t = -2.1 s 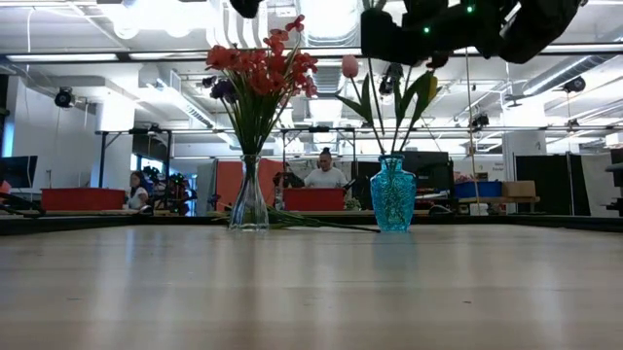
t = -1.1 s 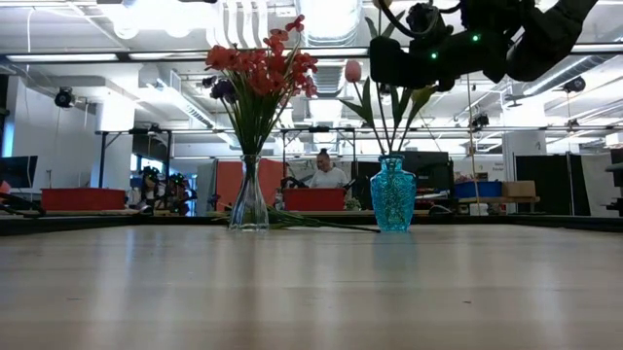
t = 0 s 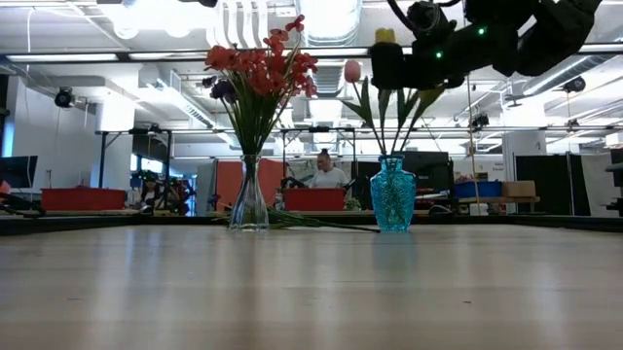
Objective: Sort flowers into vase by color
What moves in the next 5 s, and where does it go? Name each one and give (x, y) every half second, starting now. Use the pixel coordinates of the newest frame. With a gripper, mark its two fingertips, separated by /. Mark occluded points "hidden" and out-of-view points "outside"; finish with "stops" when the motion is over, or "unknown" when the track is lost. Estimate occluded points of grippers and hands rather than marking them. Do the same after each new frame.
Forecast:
yellow tulip with green leaves: (384, 99) (381, 105) (364, 105) (364, 104) (364, 104) (364, 104) (365, 104) (367, 102) stops
bunch of purple flowers: (287, 219) (287, 219) (287, 219) (287, 219) (287, 219) (287, 219) (287, 219) (287, 219) (287, 219) (303, 217) (319, 216)
robot's left gripper: outside outside outside outside (222, 1)/outside outside outside outside outside stops
robot's right gripper: (371, 82)/(386, 82) (364, 65)/(385, 66) (357, 38)/(379, 39) (350, 14)/(359, 41) (388, 172)/(398, 172) (355, 206)/(369, 200) (349, 217)/(364, 212) (350, 232)/(364, 228) (357, 236)/(358, 236) (366, 240)/(366, 240) (410, 234)/(410, 234)

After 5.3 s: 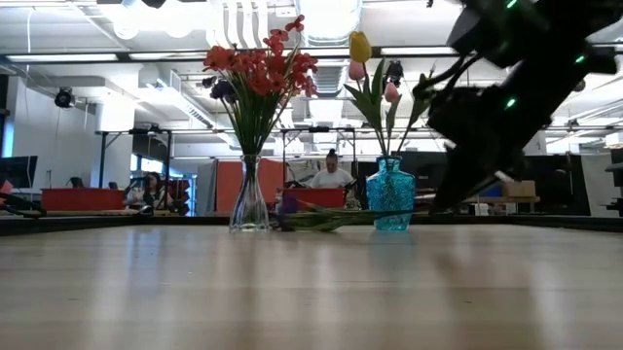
bunch of purple flowers: (329, 215) (362, 220) (386, 225) (394, 227) (393, 227) (379, 205) (362, 90) (352, 14) (333, 5) (311, 8) (311, 10)
robot's left gripper: outside outside outside outside outside outside (176, 44)/(157, 29) (189, 95)/(181, 85) (199, 120)/(191, 116) (227, 148)/(224, 147) (240, 176)/(241, 172)
robot's right gripper: (436, 212)/(436, 212) (533, 219)/(533, 220) outside (422, 220)/(448, 228) (390, 249)/(409, 243) (400, 228)/(401, 227) (362, 125)/(363, 126) outside outside outside outside

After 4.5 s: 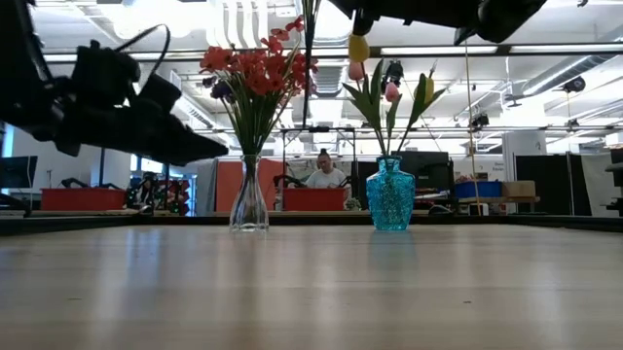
bunch of purple flowers: (311, 8) (311, 10) (312, 11) (312, 12) (312, 12) (312, 12) (312, 12) (312, 13) (306, 23) (291, 28) (283, 29)
robot's left gripper: (227, 148)/(224, 147) (240, 176)/(241, 172) (249, 164)/(253, 163) (256, 164)/(261, 164) (258, 167)/(261, 167) (260, 169)/(263, 169) stops
robot's right gripper: outside outside outside outside (302, 2)/(302, 2) (302, 3)/(302, 3) (302, 3)/(302, 3) (302, 3)/(302, 3) (296, 14)/(296, 14) (286, 17)/(286, 18) (273, 21)/(273, 21)

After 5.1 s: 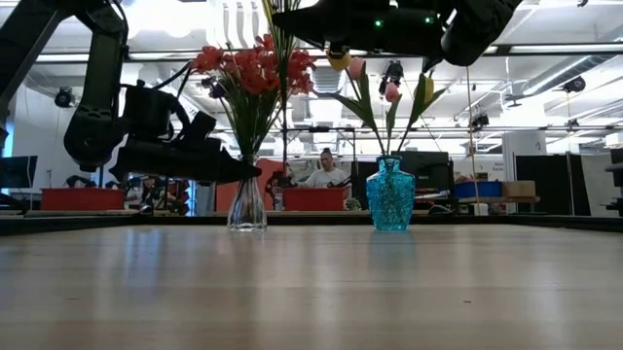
bunch of purple flowers: (282, 29) (282, 29) (283, 30) (276, 34) (264, 39) (257, 45) (259, 53) (261, 63) (261, 74) stops
robot's right gripper: (273, 20)/(273, 21) (273, 22)/(273, 22) (272, 23)/(273, 24) (274, 16)/(274, 16) (258, 25)/(258, 25) (249, 32)/(250, 32) (252, 37)/(252, 38) (252, 47)/(252, 47) (253, 76)/(253, 76) (251, 78)/(257, 80) (256, 80)/(263, 82)

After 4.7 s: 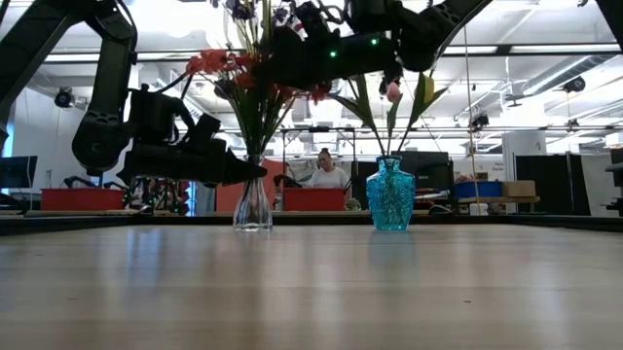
yellow tulip with green leaves: (364, 105) (367, 103) (368, 103) (368, 103) (369, 102) (369, 102) (368, 103) (368, 103) (369, 102) (372, 101) (377, 100)
bunch of purple flowers: (261, 74) (261, 74) (259, 83) (257, 85) (256, 83) (256, 87) (256, 95) stops
robot's right gripper: (253, 74)/(261, 77) (257, 82)/(261, 83) (260, 100)/(261, 100) (259, 97)/(262, 97) (260, 97)/(270, 100) (261, 94)/(264, 95) (260, 120)/(260, 120) (259, 120)/(260, 120) (259, 109)/(270, 112) (266, 90)/(280, 97) (268, 88)/(282, 95)

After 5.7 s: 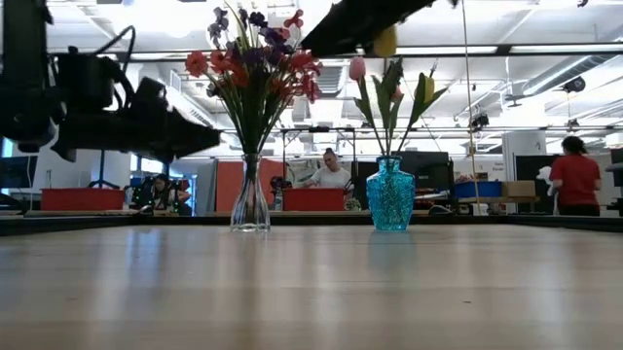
yellow tulip with green leaves: (385, 98) (385, 99) (370, 101) stops
robot's left gripper: (219, 143)/(221, 137) (225, 85)/(219, 75) (218, 53)/(211, 45) outside (91, 3)/(91, 3) (130, 33)/(130, 33) (131, 37)/(131, 37) (131, 39)/(131, 39) (133, 42)/(133, 42) (135, 47)/(135, 47) (136, 52)/(136, 52)
robot's right gripper: (297, 51)/(306, 58) outside outside outside outside (522, 16)/(496, 33) (518, 22)/(494, 40) stops

